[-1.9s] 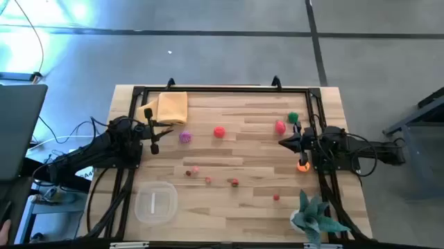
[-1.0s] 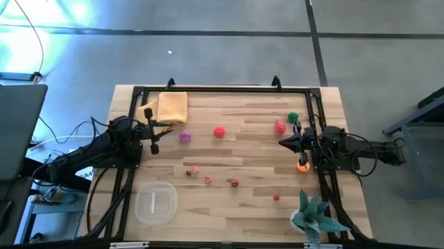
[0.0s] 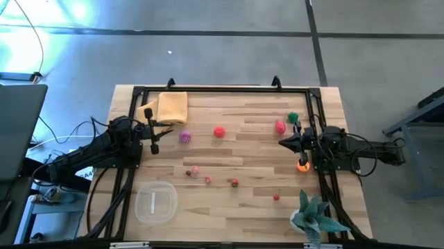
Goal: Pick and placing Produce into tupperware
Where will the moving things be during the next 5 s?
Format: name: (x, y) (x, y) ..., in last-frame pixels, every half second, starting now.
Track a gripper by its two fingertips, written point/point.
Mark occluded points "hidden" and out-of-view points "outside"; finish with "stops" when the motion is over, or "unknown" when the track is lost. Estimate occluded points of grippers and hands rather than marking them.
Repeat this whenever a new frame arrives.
robot's left gripper: (173, 126)/(174, 130) (173, 126)/(174, 130) (173, 126)/(174, 130) (173, 126)/(174, 130) (173, 126)/(174, 130) (140, 129)/(140, 133) (156, 124)/(155, 129) (158, 127)/(157, 131) (181, 120)/(179, 124) (189, 186)/(187, 190) (155, 183)/(153, 187)
robot's right gripper: (279, 143)/(279, 143) (279, 143)/(279, 143) (279, 143)/(279, 143) (278, 141)/(278, 141) (281, 135)/(281, 135) (287, 134)/(287, 134) (284, 128)/(284, 127) (257, 133)/(257, 133) (251, 133)/(251, 133) (252, 137)/(252, 137) (253, 142)/(253, 142)

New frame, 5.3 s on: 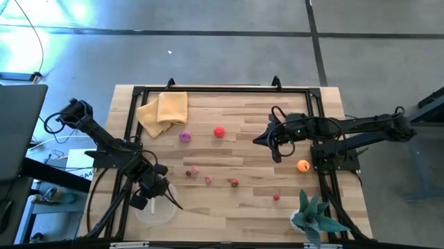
clear plastic container: (156, 202) (157, 199) (171, 189) (185, 185) (198, 183) (209, 173) (215, 161) (220, 151) stops
small pink fruit: (195, 169) (195, 169) hidden hidden hidden hidden hidden (204, 144) stops
small pinkish-red berry: (208, 180) (208, 180) (208, 180) (208, 180) hidden (230, 180) stops
small dark berry: (188, 173) (188, 173) hidden hidden hidden (194, 165) stops
robot's left gripper: (157, 194)/(155, 197) (162, 186)/(160, 189) (178, 176)/(176, 179) (194, 176)/(192, 179) (211, 180)/(208, 182) (224, 162)/(222, 164) (225, 143)/(224, 146) (225, 141)/(224, 144) (212, 144)/(210, 147) (196, 131)/(195, 134) (199, 137)/(197, 139)

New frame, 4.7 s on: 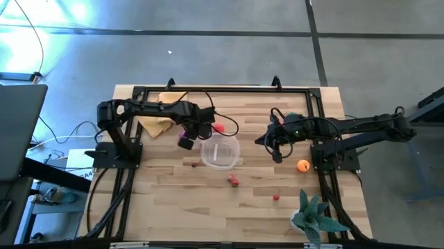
robot's left gripper: (196, 133)/(195, 136) (199, 138)/(197, 140) (205, 149)/(203, 151) (203, 142)/(200, 144) (202, 134)/(200, 137) (203, 139)/(201, 142) (200, 137)/(198, 140) (200, 135)/(197, 139) (201, 135)/(197, 143) (203, 138)/(200, 146) (204, 139)/(201, 148)
robot's right gripper: (255, 143)/(255, 142) (256, 144)/(256, 143) (258, 151)/(258, 150) (258, 151)/(258, 151) (266, 145)/(266, 145) (277, 135)/(277, 135) stops

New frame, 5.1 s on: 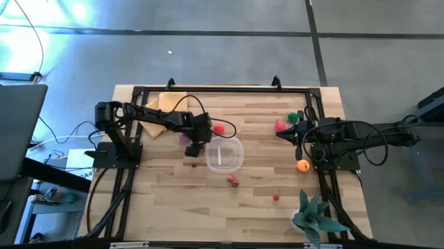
robot's left gripper: (206, 139)/(203, 148) (206, 140)/(203, 150) (206, 141)/(203, 150) (206, 143)/(204, 148) (204, 143)/(202, 148) (203, 137)/(201, 142) (217, 141)/(214, 146) (220, 147)/(217, 152) stops

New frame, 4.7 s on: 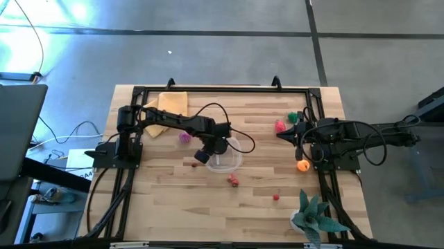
robot's left gripper: (217, 148)/(214, 152) (219, 147)/(215, 153) (220, 141)/(213, 150) (212, 117)/(207, 127) (195, 115)/(191, 126) (184, 130)/(180, 140) (188, 126)/(184, 136) (188, 127)/(184, 137) (188, 127)/(184, 137) (188, 131)/(183, 140) (187, 133)/(182, 141)

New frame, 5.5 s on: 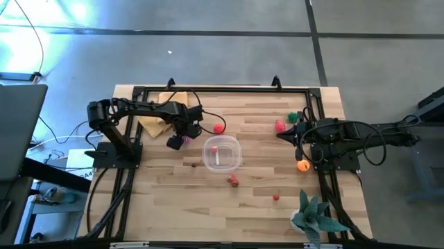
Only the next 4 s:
purple ridged toy produce: (185, 137) (185, 137) (185, 138) (185, 138) (187, 138) (196, 140) (205, 142) (215, 146) hidden
robot's left gripper: (187, 133)/(182, 142) (186, 132)/(181, 143) (185, 135)/(180, 145) (185, 134)/(180, 143) (185, 134)/(180, 143) (191, 135)/(186, 144) (208, 134)/(202, 143) (227, 143)/(219, 152) (230, 148)/(222, 156)

